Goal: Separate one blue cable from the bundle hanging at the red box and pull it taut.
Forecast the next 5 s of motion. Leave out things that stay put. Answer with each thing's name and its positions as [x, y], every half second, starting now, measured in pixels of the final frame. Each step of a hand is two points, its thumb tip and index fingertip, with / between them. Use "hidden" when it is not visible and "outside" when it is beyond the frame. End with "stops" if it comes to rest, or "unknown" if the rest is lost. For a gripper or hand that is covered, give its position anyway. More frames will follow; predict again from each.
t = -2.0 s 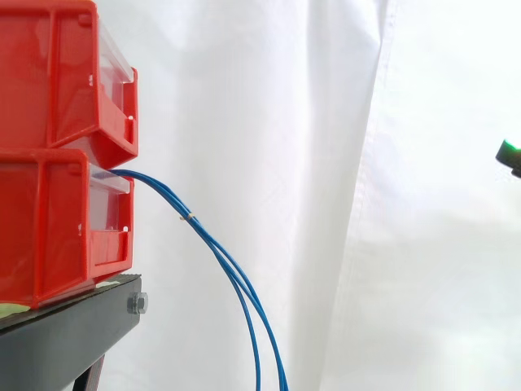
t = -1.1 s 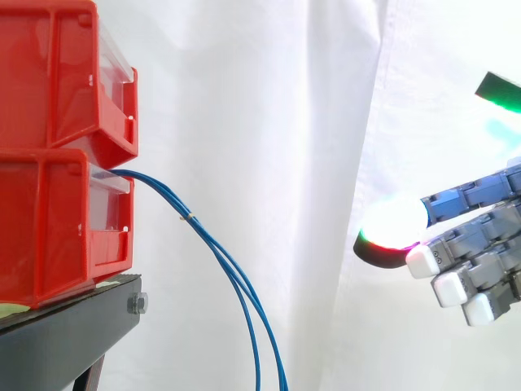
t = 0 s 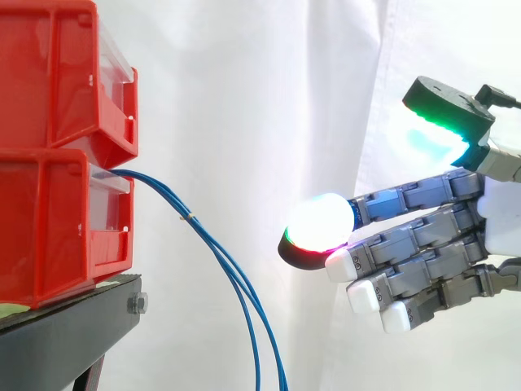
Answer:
blue cable with bent end: [218, 254] [218, 254] [218, 254] [216, 256] [204, 263] [198, 264] [211, 258] [242, 246] [249, 244] [241, 248] [232, 252]
blue cable with beige tie: [228, 256] [228, 256] [228, 256] [225, 256] [213, 259] [211, 257] [231, 253] [256, 242] [260, 240] [251, 245] [241, 250]
plain blue cable: [222, 258] [222, 258] [222, 258] [220, 259] [207, 261] [199, 262] [227, 255] [253, 243] [257, 242] [247, 248] [237, 254]
five-fingered robot hand: [395, 130]/[289, 228] [397, 134]/[290, 232] [376, 225]/[271, 327] [318, 288]/[223, 384] [279, 247]/[171, 360] [248, 253]/[133, 367] [235, 191]/[119, 310] [247, 141]/[143, 255] [251, 132]/[156, 240] [248, 151]/[161, 253] [245, 169]/[166, 265]

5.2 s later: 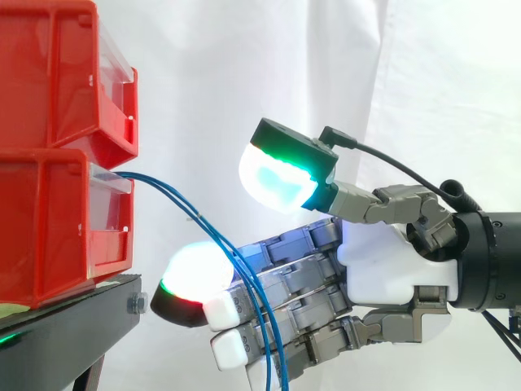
blue cable with bent end: [229, 253] [245, 248] [272, 227] [295, 207] [304, 199] [304, 194] [306, 191] [310, 180] [310, 177] [308, 185] [306, 188]
blue cable with beige tie: [237, 253] [249, 249] [282, 230] [308, 208] [320, 200] [315, 197] [316, 194] [321, 183] [322, 184] [321, 197] [271, 232]
plain blue cable: [233, 256] [247, 251] [278, 231] [299, 208] [308, 200] [309, 197] [314, 195] [314, 182] [313, 178] [313, 186] [312, 190]
five-fingered robot hand: [244, 177]/[168, 270] [245, 185]/[185, 255] [247, 180]/[206, 220] [253, 174]/[224, 191] [261, 158]/[239, 185] [264, 158]/[249, 183] [264, 145]/[253, 181] [264, 139]/[257, 171] [268, 140]/[259, 168] [274, 138]/[260, 175] [268, 151]/[260, 180]

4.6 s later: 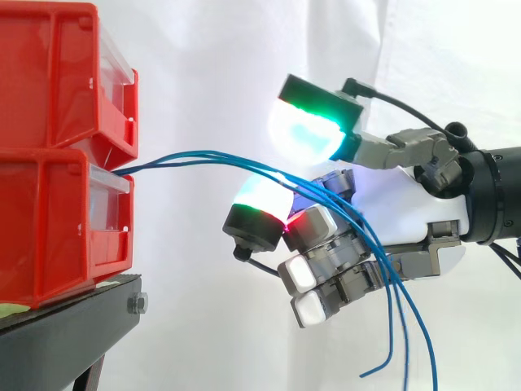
blue cable with bent end: [308, 187] [305, 189] [302, 192] [302, 194] [304, 195] [300, 191] [298, 176] [300, 166] [299, 169] [295, 172] [292, 177]
blue cable with beige tie: [321, 200] [259, 240] [233, 255] [229, 257] stops
plain blue cable: [313, 187] [312, 190] [307, 194] [308, 196] [311, 196] [310, 196] [261, 230] [213, 265] stops
five-fingered robot hand: [275, 138]/[260, 177] [266, 154]/[260, 181] [266, 165]/[259, 185] [274, 155]/[258, 185] [270, 159]/[259, 185] [268, 168]/[260, 182] [282, 155]/[266, 171] [281, 141]/[273, 164] [263, 145]/[274, 167] [262, 148]/[273, 170] [262, 152]/[272, 176]

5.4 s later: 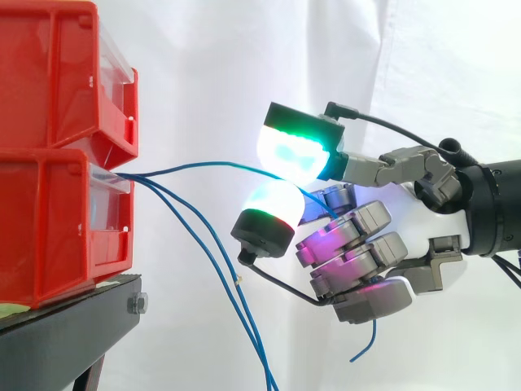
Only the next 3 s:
blue cable with bent end: [288, 182] [289, 192] [257, 227] [228, 261] [233, 263] [243, 258] [253, 253]
blue cable with beige tie: [227, 257] [224, 260] [197, 265] [139, 270] [122, 269] [146, 268] [170, 268]
plain blue cable: [216, 264] [216, 264] [224, 260] [228, 257] [216, 258] [198, 260] [180, 262]
five-fingered robot hand: [265, 161]/[275, 185] [266, 173]/[277, 196] [313, 286]/[323, 300] outside outside outside outside

